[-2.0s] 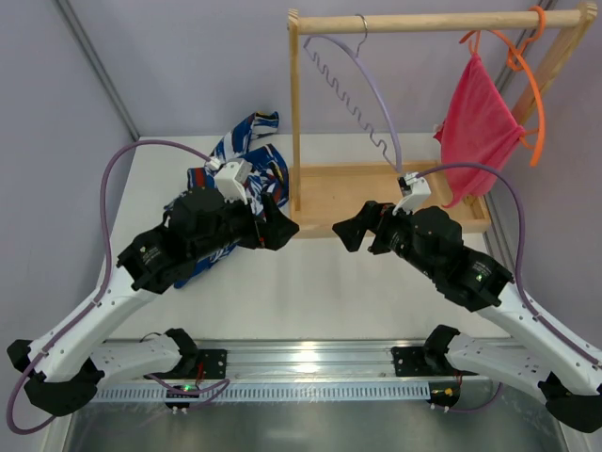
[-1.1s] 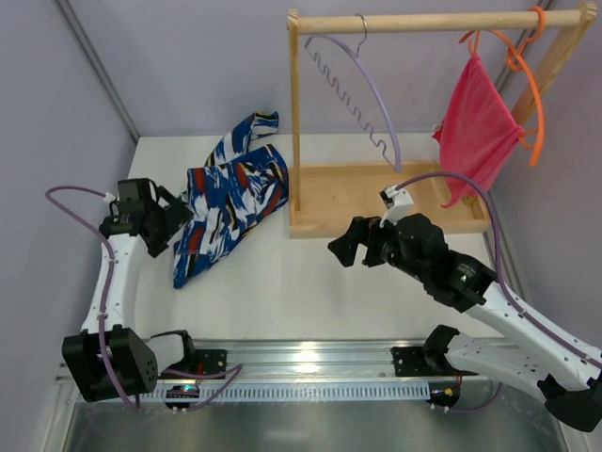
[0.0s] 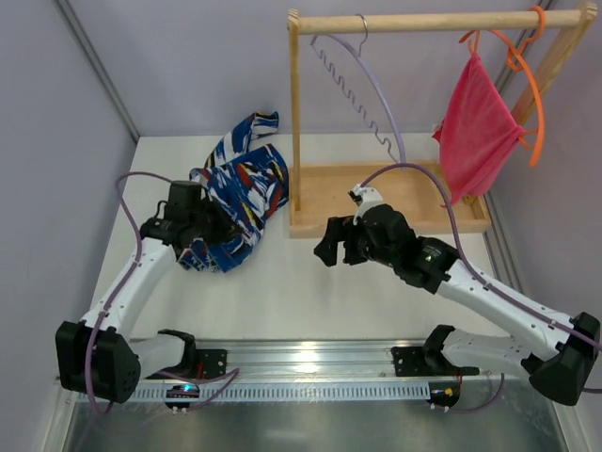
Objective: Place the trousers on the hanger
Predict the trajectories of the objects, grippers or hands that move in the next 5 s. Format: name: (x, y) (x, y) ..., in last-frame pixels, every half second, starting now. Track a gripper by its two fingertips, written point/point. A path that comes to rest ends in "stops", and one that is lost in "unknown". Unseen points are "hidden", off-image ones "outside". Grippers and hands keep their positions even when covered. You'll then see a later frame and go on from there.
blue patterned trousers: (237, 198) (238, 203) (238, 203) (240, 204) (253, 212) (259, 218) (265, 224) (269, 232) (264, 255) (266, 262) (264, 262)
robot's left gripper: (241, 231)/(242, 231) (264, 225)/(265, 224) (268, 223)/(269, 222) (252, 219)/(269, 203) (192, 211)/(213, 187) (191, 242)/(210, 219) (208, 231)/(208, 230) (167, 178)/(167, 177) (199, 234)/(200, 233) (204, 234)/(204, 234) (207, 230)/(207, 230)
robot's right gripper: (316, 251)/(342, 245) (280, 239)/(299, 237) (259, 250)/(284, 247) (262, 251)/(262, 251) (305, 266)/(305, 266) (330, 274)/(330, 274) (337, 275)/(337, 275) (376, 241)/(376, 241) (365, 278)/(368, 277) (330, 288)/(350, 272) (311, 319)/(324, 303)

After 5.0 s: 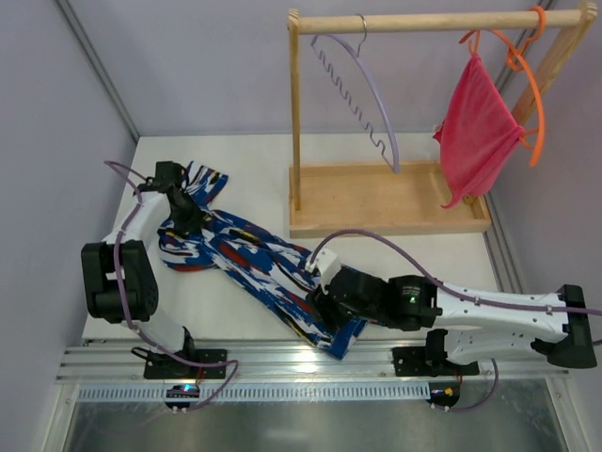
blue patterned trousers: (264, 262) (267, 263) (269, 264) (258, 253) (279, 266) (284, 269) (284, 262) (259, 223) (287, 249) (287, 269) (287, 274)
robot's left gripper: (206, 230)/(207, 230) (208, 229)/(208, 229) (208, 229)/(209, 228) (198, 211)/(200, 210) (181, 204)/(202, 188) (191, 230)/(211, 214) (195, 219)/(197, 219) (128, 170)/(129, 169) (151, 197)/(152, 196) (166, 234)/(186, 217) (172, 225)/(179, 219)
robot's right gripper: (313, 315)/(325, 299) (316, 346)/(326, 332) (317, 351)/(327, 336) (325, 316)/(325, 316) (392, 262)/(393, 262) (383, 277)/(384, 277) (384, 273)/(384, 273) (406, 213)/(407, 213) (440, 226)/(441, 226) (405, 263)/(405, 263) (415, 265)/(415, 265)

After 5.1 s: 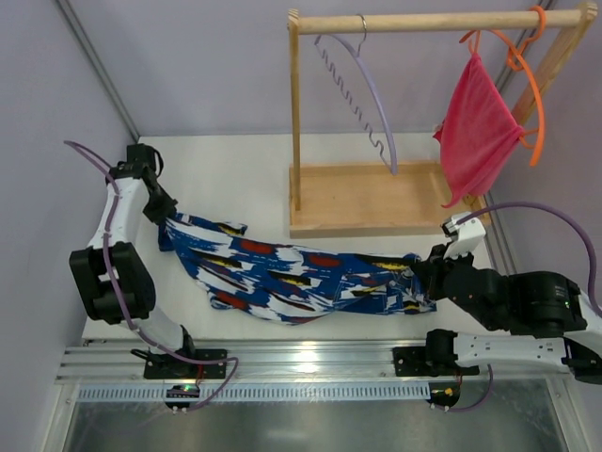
blue patterned trousers: (287, 274) (285, 256) (303, 253) (304, 252) (321, 247) (328, 242) (328, 245) (328, 247) (328, 247) (328, 247) (333, 249)
robot's left gripper: (168, 222)/(171, 220) (122, 192)/(122, 192) (121, 188)/(122, 188) (150, 194)/(150, 193) (169, 189)/(169, 189) (169, 189)/(177, 182) (147, 220)/(167, 196) (138, 230)/(152, 202) (154, 236)/(164, 214) (160, 234)/(160, 234) (106, 193)/(106, 193)
robot's right gripper: (413, 265)/(413, 265) (446, 238)/(447, 238) (457, 218)/(457, 218) (424, 219)/(425, 219) (435, 191)/(436, 191) (440, 183)/(440, 183) (442, 197)/(442, 197) (441, 200)/(441, 200) (440, 200)/(440, 200) (440, 200)/(441, 200) (465, 205)/(465, 205)

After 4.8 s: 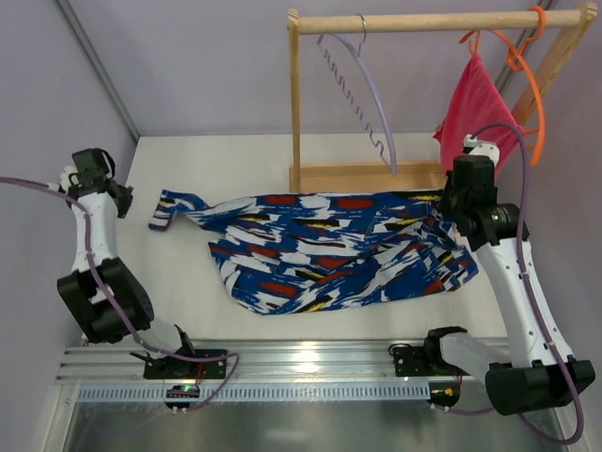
robot's left gripper: (128, 207)/(128, 207) (133, 219)/(138, 204) (178, 233)/(185, 214) (185, 220)/(189, 206) (171, 216)/(171, 216) (103, 195)/(103, 195) (127, 202)/(127, 202) (143, 196)/(143, 196) (137, 191)/(137, 190) (141, 191)/(158, 174) (193, 239)/(215, 227)
robot's right gripper: (452, 201)/(453, 201) (473, 214)/(473, 215) (444, 217)/(445, 217) (444, 215)/(444, 216) (458, 215)/(458, 215) (509, 222)/(510, 223) (462, 188)/(463, 188) (472, 191)/(472, 191) (450, 179)/(457, 181) (432, 176)/(448, 179) (345, 230)/(357, 227)

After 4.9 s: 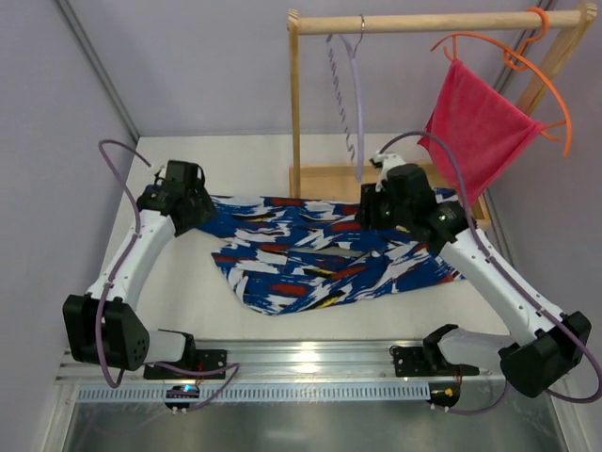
robot's left gripper: (188, 226)/(210, 214) (214, 265)/(237, 255) (232, 268)/(234, 267) (213, 265)/(223, 258) (239, 264)/(257, 262) (226, 283)/(245, 280) (238, 285)/(239, 285) (235, 278)/(235, 278) (231, 279)/(242, 275) (264, 258)/(279, 263) (279, 282)/(293, 290)
robot's right gripper: (357, 217)/(369, 215) (317, 269)/(328, 263) (320, 285)/(333, 276) (295, 308)/(304, 292) (288, 312)/(294, 297) (289, 316)/(293, 304) (288, 318)/(293, 303) (279, 315)/(283, 297) (292, 309)/(292, 309) (303, 315)/(303, 315) (302, 315)/(302, 315)

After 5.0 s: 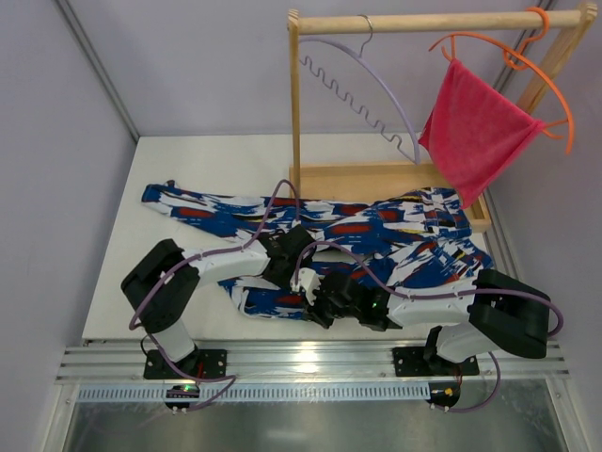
blue patterned trousers: (332, 248) (331, 247) (328, 245) (310, 240) (302, 239) (304, 240) (307, 241) stops
robot's left gripper: (279, 282)/(293, 289) (276, 277)/(276, 277) (175, 232)/(176, 232) (117, 233)/(117, 233) (106, 243)/(106, 242) (124, 258)/(124, 257) (129, 255)/(130, 255) (139, 252)/(140, 251) (153, 238)/(153, 237) (161, 232)/(161, 231) (163, 230)/(166, 227)
robot's right gripper: (303, 315)/(303, 315) (302, 315)/(302, 315) (305, 310)/(305, 310) (312, 284)/(312, 284) (321, 261)/(321, 261) (305, 250)/(305, 250) (298, 245)/(304, 240) (307, 247)/(319, 241) (281, 256)/(294, 242) (274, 251)/(285, 238) (284, 252)/(284, 252)

